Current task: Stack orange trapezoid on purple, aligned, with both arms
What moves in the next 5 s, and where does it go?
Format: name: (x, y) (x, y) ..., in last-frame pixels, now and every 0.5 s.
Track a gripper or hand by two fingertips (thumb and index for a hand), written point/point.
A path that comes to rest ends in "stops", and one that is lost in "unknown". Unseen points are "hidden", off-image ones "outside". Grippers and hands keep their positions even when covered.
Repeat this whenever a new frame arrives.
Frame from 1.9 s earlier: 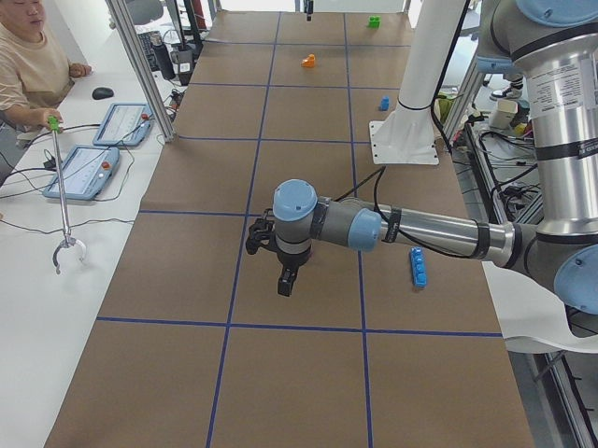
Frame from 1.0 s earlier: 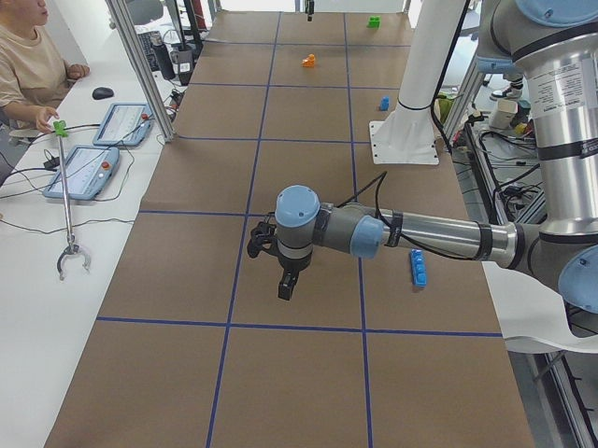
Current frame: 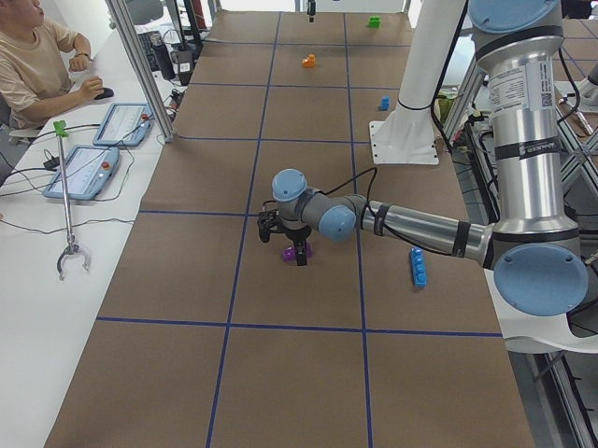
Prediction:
purple trapezoid block: (296, 252) (296, 252) (296, 252) (296, 233) (297, 189) (297, 148) (295, 138) stops
hand on the right: (74, 63)/(74, 69) (73, 51)/(72, 53) (72, 39)/(69, 37) (71, 30)/(68, 25) (70, 25)/(66, 19) (68, 21)/(65, 14) (67, 19)/(62, 11) (65, 17)/(60, 9) (63, 17)/(57, 6) (61, 16)/(55, 5) (59, 14)/(53, 4)
robot's left gripper: (303, 263)/(302, 237) (308, 253)/(304, 231) (306, 259)/(302, 240) (304, 251)/(303, 243) (296, 195)/(295, 187) (305, 150)/(305, 144) (302, 134)/(302, 129) (300, 138)/(301, 133) stops

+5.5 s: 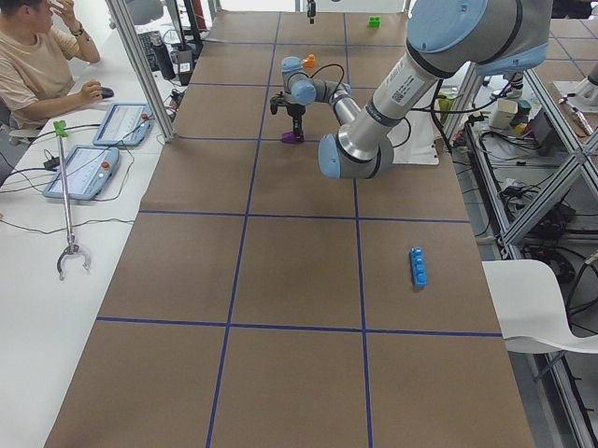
hand on the left: (98, 93)/(103, 88) (98, 94)/(103, 89) (99, 94)/(104, 89) (99, 94)/(105, 90) (99, 94)/(105, 90) (54, 59)/(59, 54) (21, 33)/(24, 27) outside outside outside outside
hand on the right: (57, 12)/(50, 3) (58, 6)/(50, 0) (57, 5)/(49, 0) (55, 4)/(47, 0) (54, 3)/(46, 0) (38, 16)/(31, 12) (26, 25)/(21, 21) outside outside outside outside
robot's left gripper: (299, 141)/(300, 135) (297, 135)/(298, 122) (296, 122)/(297, 108) (296, 121)/(297, 107) (296, 121)/(297, 107) (297, 122)/(297, 108) (297, 122)/(297, 108) (297, 122)/(296, 108) (297, 138)/(299, 123) (298, 167)/(302, 150) (297, 183)/(302, 165)
robot's right gripper: (313, 25)/(310, 18) (312, 26)/(309, 20) (311, 39)/(310, 34) (309, 48)/(310, 43) (311, 54)/(311, 48) (312, 60)/(312, 53) (312, 67)/(311, 60) (312, 65)/(311, 62) (305, 64)/(305, 61) (293, 79)/(292, 75) (294, 112)/(294, 107)

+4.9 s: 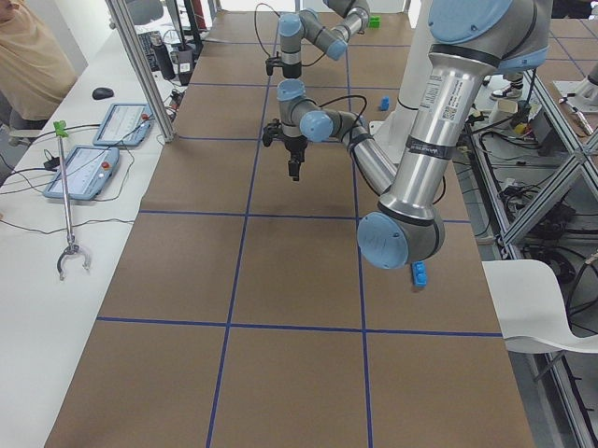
robot's right gripper: (293, 105)/(293, 101) (298, 120)/(298, 116) (300, 127)/(300, 122) (298, 129)/(298, 124) stops

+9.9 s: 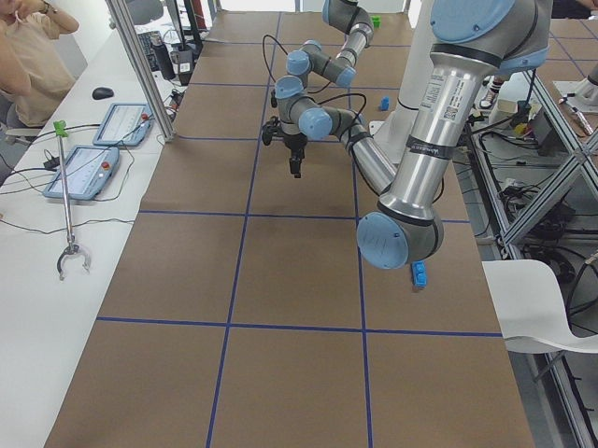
hand on the left: outside outside outside outside (37, 40)/(44, 37) (22, 47)/(20, 44) (21, 55)/(16, 52) (38, 61)/(37, 61) (55, 67)/(59, 70) (77, 79)/(82, 79) (101, 93)/(106, 87)
hand on the right: (18, 13)/(13, 8) (18, 9)/(13, 5) (18, 6)/(12, 2) (26, 17)/(21, 12) (35, 29)/(30, 23) (37, 39)/(32, 33) (44, 46)/(40, 42) (56, 51)/(57, 50) (69, 57)/(75, 59) (84, 62)/(92, 66) (101, 68)/(108, 72)
robot's left gripper: (298, 177)/(302, 159) (298, 177)/(302, 159) (298, 175)/(302, 157) (298, 174)/(302, 156) (297, 171)/(301, 153) (297, 167)/(301, 149) (297, 166)/(301, 149) (297, 166)/(301, 149) (297, 166)/(301, 149) (295, 166)/(300, 148) (285, 172)/(291, 153)
robot's right gripper: (296, 135)/(297, 130) (296, 136)/(297, 131) (296, 137)/(298, 132) (296, 137)/(297, 132) (295, 138)/(297, 133) (294, 137)/(296, 132) (294, 138)/(296, 133) (293, 139)/(296, 131) (291, 137)/(297, 124) (291, 120)/(297, 107) (287, 88)/(291, 76)

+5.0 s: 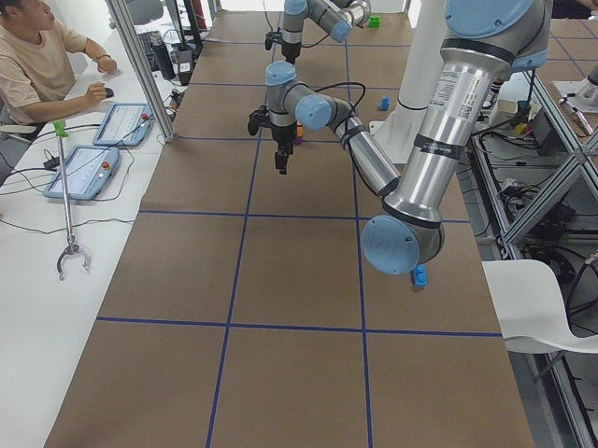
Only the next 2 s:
hand on the left: (102, 93)/(107, 88) (74, 65)/(79, 58) (46, 36)/(51, 28) (30, 27)/(34, 19) (32, 26)/(35, 18)
robot's left gripper: (284, 173)/(290, 155) (268, 206)/(278, 184) (250, 259)/(263, 232) (245, 289)/(259, 259) (248, 292)/(260, 261)
robot's right gripper: (287, 86)/(290, 75) (282, 50)/(283, 40) (286, 20)/(284, 11) (292, 11)/(291, 3) (295, 11)/(294, 3)

